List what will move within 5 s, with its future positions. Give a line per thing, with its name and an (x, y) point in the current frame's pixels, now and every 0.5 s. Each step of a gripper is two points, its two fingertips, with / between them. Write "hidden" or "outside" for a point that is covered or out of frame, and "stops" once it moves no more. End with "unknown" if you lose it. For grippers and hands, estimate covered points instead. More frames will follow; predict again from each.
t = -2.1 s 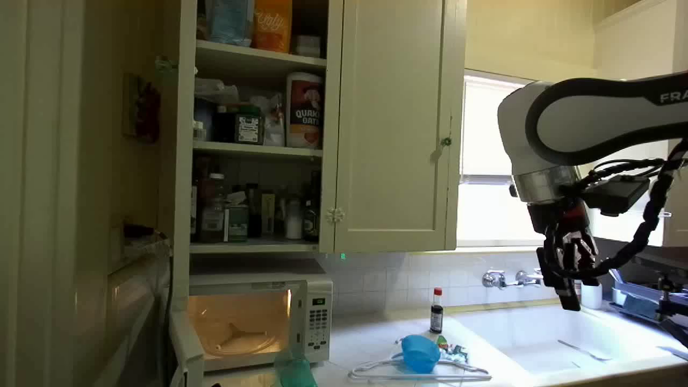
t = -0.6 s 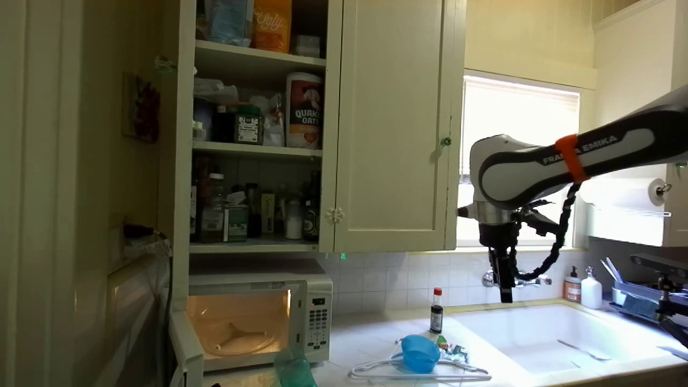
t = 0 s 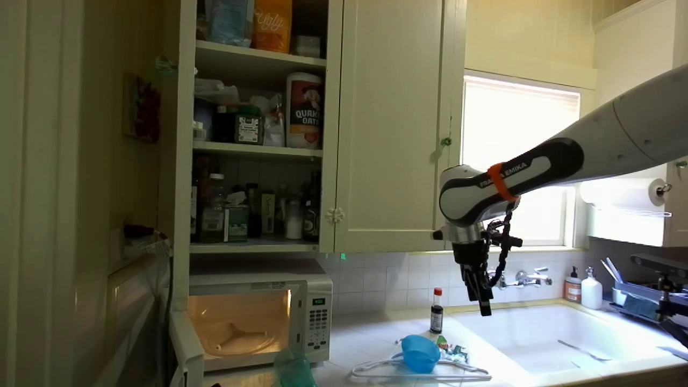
blue plastic bowl: (420, 354) (420, 354) (420, 354) (420, 354) (420, 354) (421, 353) (423, 351) (425, 349) (419, 347) (399, 344) (372, 346)
gripper: (476, 302)/(488, 316) (465, 294)/(474, 314) (454, 307)/(452, 333) (449, 328)/(445, 353) (436, 337)/(433, 362) (436, 346)/(434, 365) (428, 353)/(426, 367) (424, 362)/(424, 363) (431, 365)/(432, 366) (416, 362)/(417, 363) (384, 358)/(385, 359)

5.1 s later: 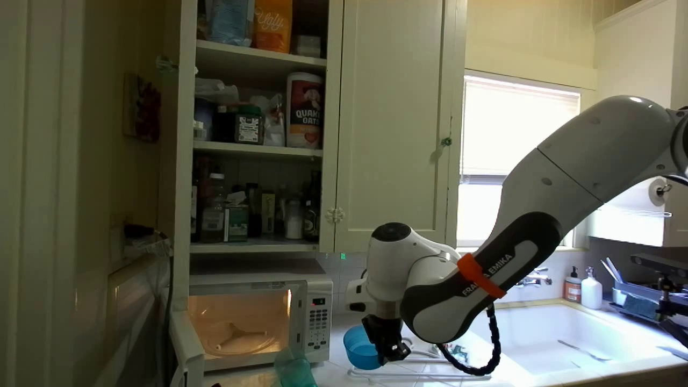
blue plastic bowl: (364, 347) (324, 346) (278, 343) (264, 346) (255, 348) (243, 353) (234, 359) (231, 362) (230, 363) (230, 363) (235, 358)
gripper: (382, 361)/(383, 362) (367, 351)/(368, 352) (298, 349)/(299, 350) (281, 362)/(282, 363) (277, 358)/(278, 359) (256, 368)/(257, 369) (244, 373)/(245, 374) (245, 375)/(246, 376) (243, 373)/(243, 374) (243, 377)/(244, 378) (246, 366)/(247, 367)

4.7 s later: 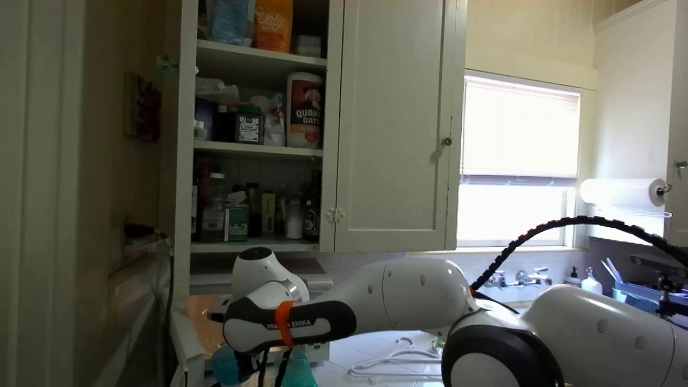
blue plastic bowl: (231, 364) (237, 356) (238, 362) (233, 363) (228, 363) (225, 355) (221, 346) (219, 338) (226, 328) (246, 315) (248, 319)
gripper: (244, 378)/(245, 379) (249, 368)/(249, 369) (251, 374)/(252, 375) (246, 369)/(246, 370) (240, 375)/(241, 376) (241, 372)/(241, 373) (242, 371)/(243, 372) (228, 353)/(228, 354) (234, 340)/(234, 341) (251, 325)/(252, 326) (255, 334)/(255, 335)

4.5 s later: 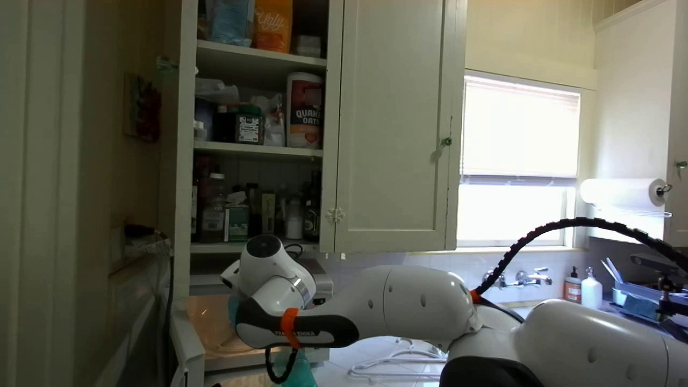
blue plastic bowl: (246, 315) (248, 319) (249, 323) (251, 326) hidden hidden hidden (248, 338) stops
gripper: (251, 324)/(251, 325) (255, 334)/(255, 335) (257, 338)/(257, 339) (257, 337)/(257, 342) (257, 327)/(259, 349) (254, 316)/(257, 345) (243, 312)/(241, 343) (265, 306)/(258, 335) (281, 321)/(267, 349) (288, 325)/(267, 353) (292, 325)/(265, 346)

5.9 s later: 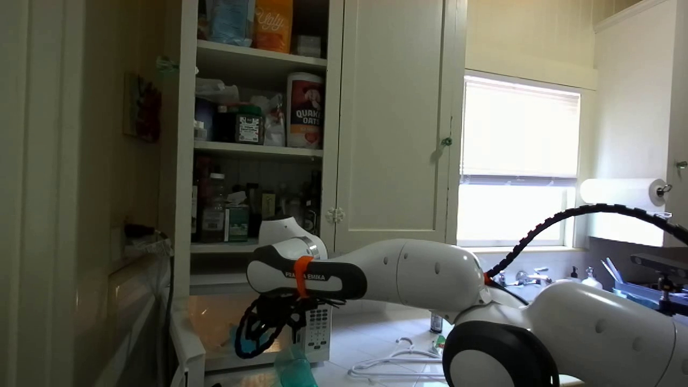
translucent green cup: (295, 373) (295, 373) (294, 373) (290, 375) (277, 370) (273, 365) (281, 364) (279, 364) (271, 365) (284, 372) (295, 376)
gripper: (294, 341)/(261, 350) (299, 341)/(268, 353) (308, 370)/(278, 386) (307, 375)/outside (291, 363)/(260, 370) (290, 362)/(259, 366) (302, 355)/(273, 358) (300, 363)/(274, 355) (294, 370)/(275, 355) (303, 375)/(276, 370) (319, 366)/(291, 374)

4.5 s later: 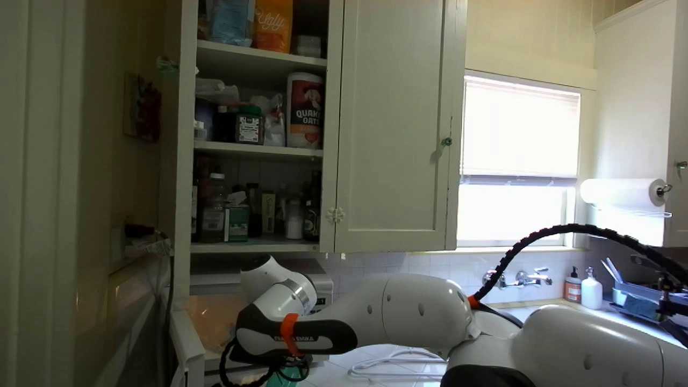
translucent green cup: (285, 373) (295, 376) (303, 378) (298, 374) (291, 368) (273, 355) (254, 342) hidden (262, 357) hidden hidden
gripper: (304, 375)/(277, 370) (320, 365)/(291, 374) (320, 363)/(292, 372) (314, 360)/(285, 370) (309, 360)/(279, 366) (286, 337)/(256, 341) (271, 330)/(240, 333) (278, 325)/(248, 335) (280, 348)/(249, 352) (274, 364)/(246, 356) (270, 363)/(250, 343)

